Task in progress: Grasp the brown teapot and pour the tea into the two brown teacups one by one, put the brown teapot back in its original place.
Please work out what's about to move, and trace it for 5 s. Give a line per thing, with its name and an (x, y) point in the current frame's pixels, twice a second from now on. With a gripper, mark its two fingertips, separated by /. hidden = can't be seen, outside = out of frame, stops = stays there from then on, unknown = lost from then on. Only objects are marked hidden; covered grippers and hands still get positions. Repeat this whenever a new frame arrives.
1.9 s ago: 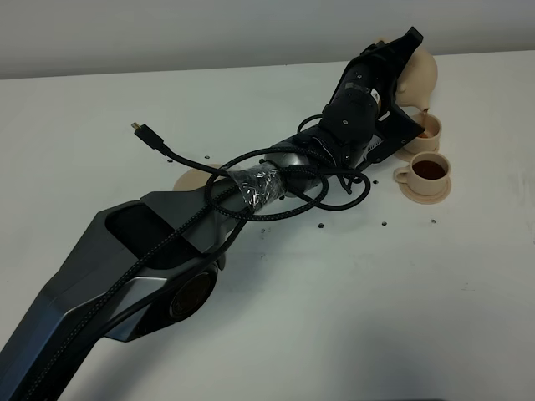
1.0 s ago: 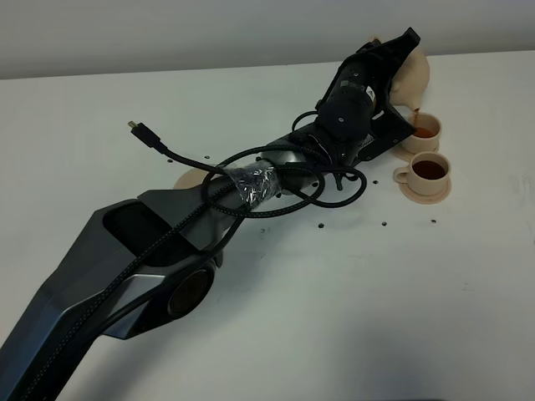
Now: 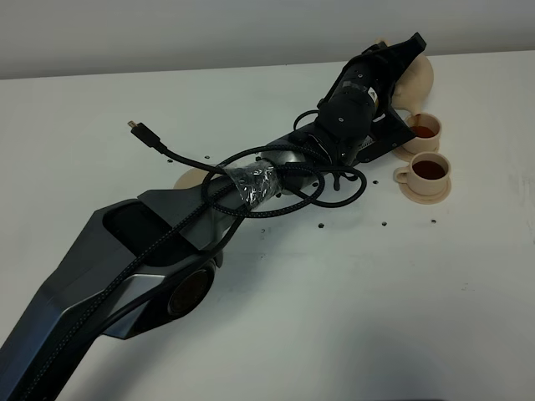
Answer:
black robot gripper: (378, 57)/(388, 53) (379, 54)/(389, 50) (381, 51)/(391, 47) (382, 48)/(392, 44) (384, 51)/(394, 48) (386, 57)/(396, 53) (387, 57)/(397, 54) (387, 57)/(397, 54) (387, 57)/(397, 54) (389, 55)/(400, 52) (387, 52)/(397, 49)

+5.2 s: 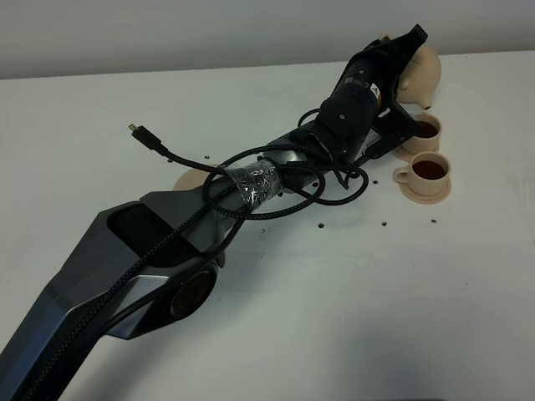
brown teapot: (410, 72) (401, 72) (381, 93) (367, 115) (360, 137) (348, 146) (320, 108) (263, 104) (204, 135) (183, 157) (192, 168)
black robot gripper: (382, 51)/(392, 47) (366, 64)/(374, 56) (345, 102)/(352, 104) (331, 131)/(339, 138) (322, 153)/(332, 158) (309, 164)/(321, 168) (282, 134)/(295, 136) (226, 134)/(238, 138) (170, 169)/(183, 173) (157, 195)/(171, 197) (170, 206)/(184, 209)

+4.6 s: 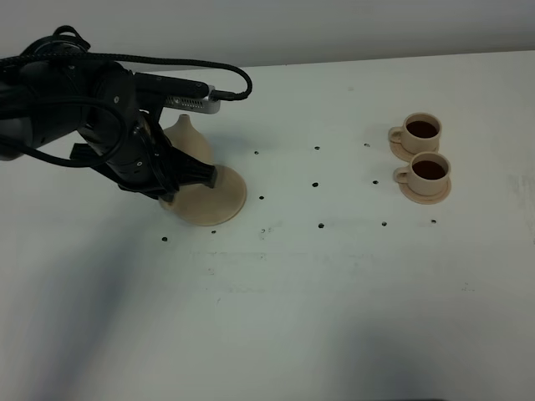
brown teapot: (182, 160) (196, 171) (206, 180) stops
black robot gripper: (159, 199)/(173, 201) (174, 209)/(189, 212) (186, 218)/(201, 220) (186, 219)/(203, 221) (164, 222)/(193, 227) (119, 244)/(155, 253) (64, 263)/(103, 272) (17, 333)/(50, 333) (0, 387)/(17, 386) outside outside

